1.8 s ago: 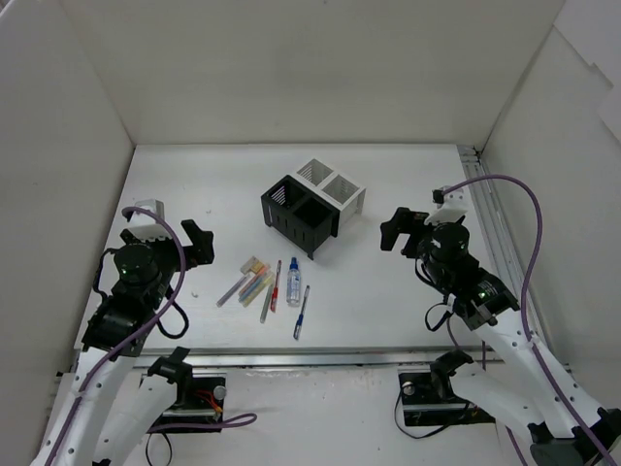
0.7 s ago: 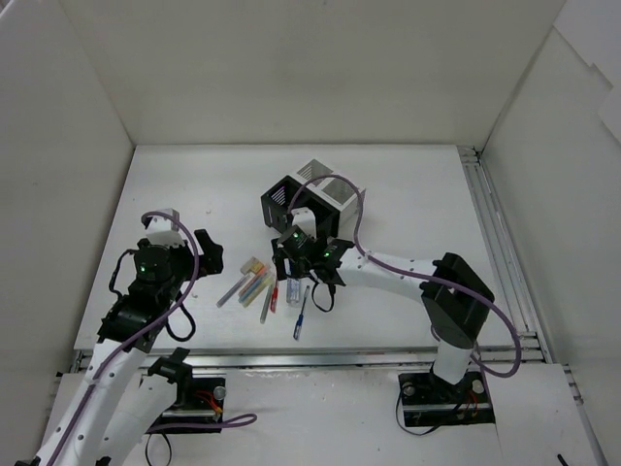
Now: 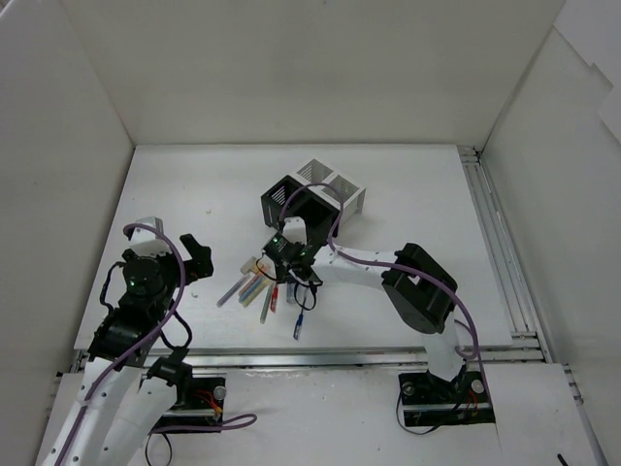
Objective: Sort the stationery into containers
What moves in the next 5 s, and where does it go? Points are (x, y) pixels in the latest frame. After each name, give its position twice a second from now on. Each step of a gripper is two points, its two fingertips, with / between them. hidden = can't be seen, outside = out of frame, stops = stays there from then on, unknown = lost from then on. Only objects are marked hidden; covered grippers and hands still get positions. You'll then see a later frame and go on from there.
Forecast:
clear spray bottle with blue cap: (293, 282) (289, 269) (292, 227) (302, 188) (313, 207) (315, 218) stops
blue pen: (302, 313) (302, 313) (302, 313) (302, 313) (302, 313) (302, 313) (302, 313) (302, 313) (302, 311) (302, 300) (292, 287)
robot's left gripper: (172, 257)/(207, 248) (170, 259)/(205, 248) (171, 258)/(207, 248) (178, 249)/(214, 242) (180, 250)/(215, 243) (203, 257)/(236, 254) (279, 292)/(307, 307) (294, 299)/(318, 315) (299, 308)/(307, 313) (304, 304)/(305, 304) (296, 277)/(296, 277)
robot's right gripper: (286, 275)/(299, 273) (289, 279)/(298, 277) (272, 221)/(280, 217) (294, 187)/(300, 181) (301, 201)/(307, 195) (302, 206)/(325, 187) (364, 203)/(397, 206) (394, 227)/(428, 237) (396, 234)/(431, 244) (358, 260)/(387, 240) (337, 273)/(339, 231)

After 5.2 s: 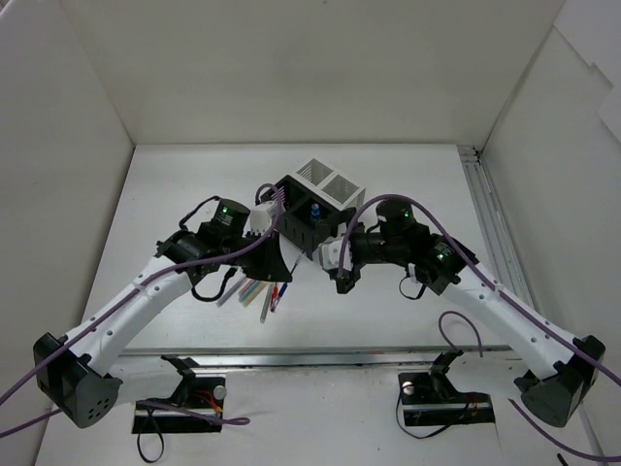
blue pen: (286, 282) (287, 286) (287, 288) (283, 280) (277, 211) (276, 167) (278, 173) (281, 191) (281, 199) stops
robot's left gripper: (291, 279)/(292, 279) (293, 280)/(293, 280) (294, 281)/(294, 281) (283, 277)/(297, 279) (184, 235)/(218, 233) (179, 253)/(215, 242) (176, 255)/(212, 243) (177, 258)/(212, 245) (180, 258)/(216, 246) (226, 271)/(259, 271) (271, 297)/(301, 306)
robot's right gripper: (323, 266)/(317, 226) (308, 287)/(294, 260) (293, 281)/(289, 274) (288, 277)/(287, 276) (282, 218)/(282, 216) (271, 171)/(272, 170) (277, 180)/(278, 180) (278, 190)/(280, 187) (272, 194)/(283, 184) (276, 170)/(300, 148) (339, 182)/(373, 176)

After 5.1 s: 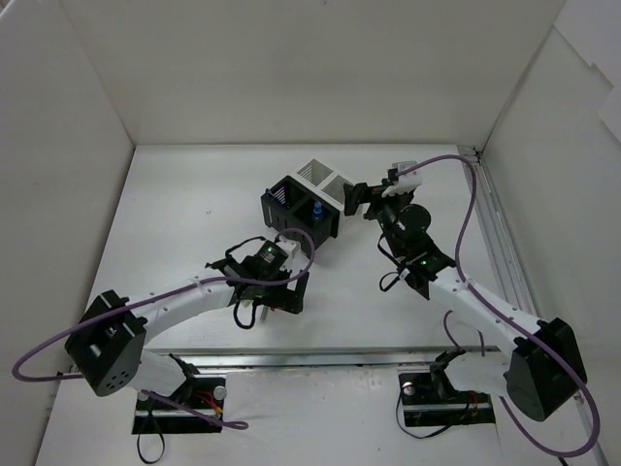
red pen: (276, 286) (276, 286) (288, 285) (295, 280) (301, 269) (297, 274) (292, 273) (295, 221) (281, 175) (281, 183) (281, 195)
robot's left gripper: (272, 299)/(302, 308) (271, 300)/(299, 308) (281, 300)/(294, 304) (289, 300)/(289, 300) (293, 286)/(293, 286) (294, 292)/(294, 292) (292, 292)/(292, 292) (234, 263)/(267, 265) (197, 267)/(232, 258) (202, 270)/(236, 262) (224, 278)/(255, 275)
robot's right gripper: (345, 184)/(379, 179) (364, 193)/(400, 193) (370, 198)/(406, 198) (377, 205)/(414, 202) (342, 259)/(349, 220) (310, 302)/(295, 266) (292, 290)/(291, 289) (290, 214)/(290, 212) (267, 158)/(268, 157) (267, 175)/(276, 168) (271, 177)/(294, 157)

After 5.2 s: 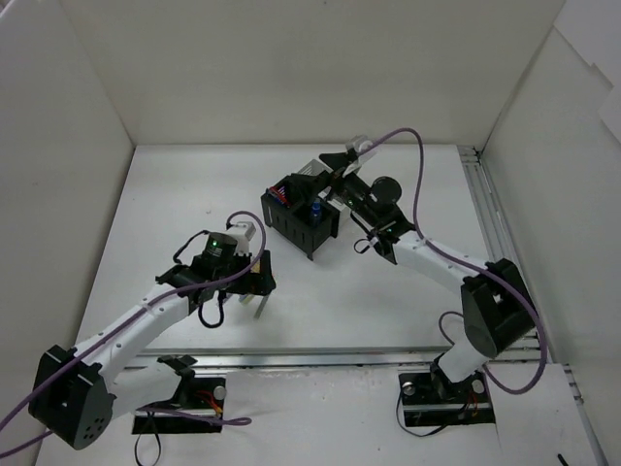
green highlighter: (264, 302) (264, 302) (269, 302) (275, 291) (272, 272) hidden hidden hidden hidden hidden hidden
robot's left gripper: (244, 281)/(274, 284) (259, 304)/(287, 312) (273, 297)/(287, 301) (283, 293)/(283, 293) (269, 222)/(270, 222) (300, 140)/(300, 141) (320, 138)/(320, 138) (315, 162)/(324, 165) (279, 156)/(309, 167) (205, 278)/(238, 274) (202, 297)/(232, 292)
robot's right gripper: (292, 174)/(318, 156) (361, 188)/(394, 184) (379, 198)/(415, 197) (388, 206)/(424, 206) (397, 205)/(435, 206) (413, 203)/(451, 208) (422, 205)/(459, 212) (421, 207)/(458, 213) (415, 210)/(452, 214) (409, 213)/(445, 215) (401, 215)/(437, 215)

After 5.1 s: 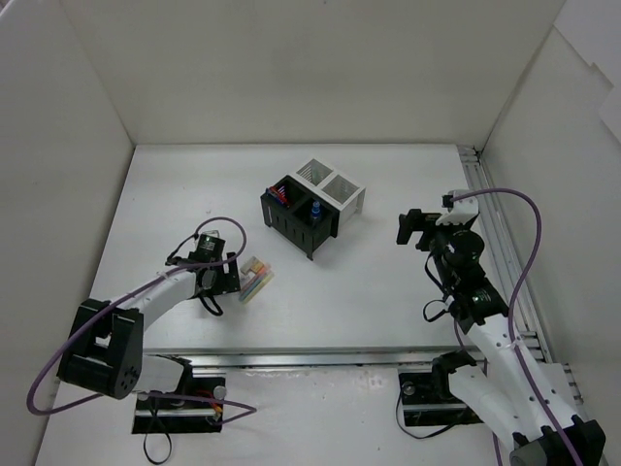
purple highlighter: hidden hidden (233, 284) hidden hidden hidden hidden hidden (313, 176) stops
robot's left gripper: (204, 294)/(232, 289) (215, 282)/(235, 281) (232, 285)/(236, 286) (233, 285)/(234, 285) (243, 194)/(244, 194) (313, 128)/(314, 129) (317, 164)/(318, 164) (303, 154)/(325, 162) (244, 228)/(276, 236) (248, 285)/(277, 294) (253, 290)/(281, 300)
robot's right gripper: (401, 215)/(437, 215) (400, 217)/(436, 216) (402, 216)/(437, 216) (402, 216)/(438, 216) (404, 213)/(440, 213) (416, 210)/(453, 213) (417, 211)/(455, 215) (417, 211)/(454, 214) (416, 213)/(453, 215) (409, 217)/(445, 218) (408, 218)/(443, 218)

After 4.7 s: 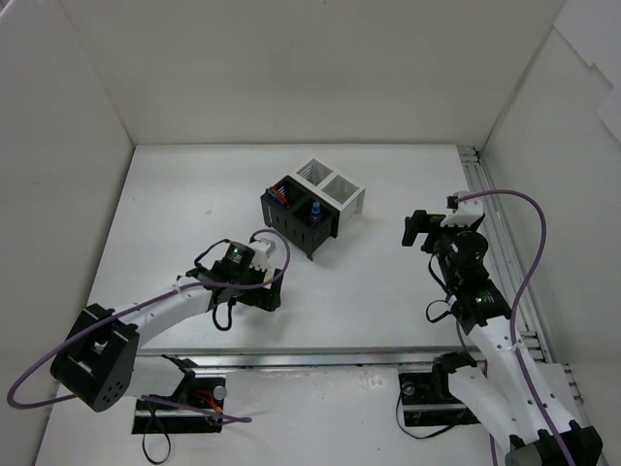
yellow highlighter: (258, 289) (262, 289) (266, 284) (273, 270) hidden (310, 170) (311, 174) stops
robot's left gripper: (252, 293)/(280, 302) (255, 291)/(281, 301) (270, 289)/(280, 293) (277, 279)/(277, 279) (282, 176)/(282, 176) (316, 135)/(316, 135) (319, 157)/(322, 158) (293, 156)/(321, 168) (233, 261)/(264, 266) (242, 286)/(269, 291) (251, 282)/(278, 290)
robot's right gripper: (408, 218)/(443, 218) (407, 218)/(443, 219) (407, 218)/(443, 219) (402, 218)/(437, 218) (390, 210)/(423, 211) (396, 207)/(430, 209) (397, 209)/(431, 211) (392, 210)/(425, 209) (371, 218)/(402, 215) (363, 227)/(394, 223) (367, 228)/(398, 224)

